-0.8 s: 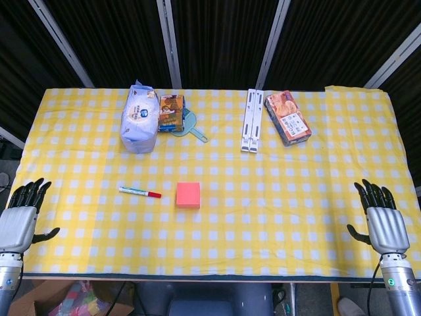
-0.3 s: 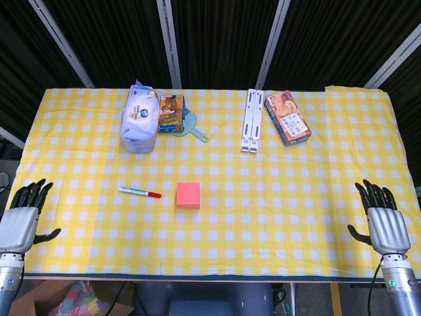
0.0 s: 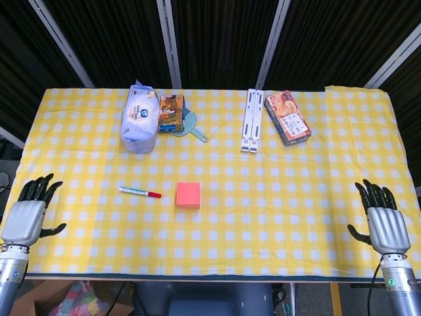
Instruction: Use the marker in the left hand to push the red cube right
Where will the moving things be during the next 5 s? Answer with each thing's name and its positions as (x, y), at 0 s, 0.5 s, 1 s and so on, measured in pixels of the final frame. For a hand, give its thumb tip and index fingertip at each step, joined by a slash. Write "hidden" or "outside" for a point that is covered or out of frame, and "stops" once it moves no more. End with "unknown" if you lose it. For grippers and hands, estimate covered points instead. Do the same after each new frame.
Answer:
marker with red cap: (140, 192) (140, 192) (140, 192) (140, 192) (142, 192) (145, 195) (156, 196) (174, 198) (183, 200) (187, 200) (204, 201)
red cube: (188, 196) (188, 196) (188, 196) (188, 196) (188, 196) (188, 196) (188, 196) (206, 197) (216, 198) (220, 198) (235, 198)
left robot hand: (65, 224)/(62, 182) (96, 203)/(97, 182) (116, 199)/(117, 182) (132, 195)/(134, 184) (135, 195)/(136, 189) (137, 198)/(138, 192) (149, 199)/(149, 194) (166, 201)/(166, 195) (175, 202)/(176, 196) (179, 202)/(180, 197) (196, 204)/(196, 198)

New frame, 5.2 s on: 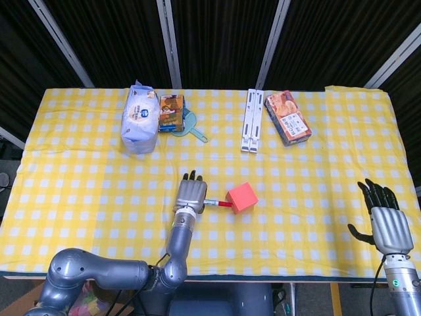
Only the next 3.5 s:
marker with red cap: (212, 203) (201, 199) (206, 196) (222, 196) (228, 196) (204, 189) (149, 186) (123, 190)
red cube: (242, 198) (242, 198) (243, 198) (256, 199) (261, 199) stops
left robot hand: (203, 205)/(204, 199) (193, 201)/(193, 196) (197, 199)/(198, 193) (214, 199)/(214, 193) (219, 198)/(220, 192) (195, 192)/(196, 186) (139, 189)/(139, 182) (113, 194)/(113, 184)

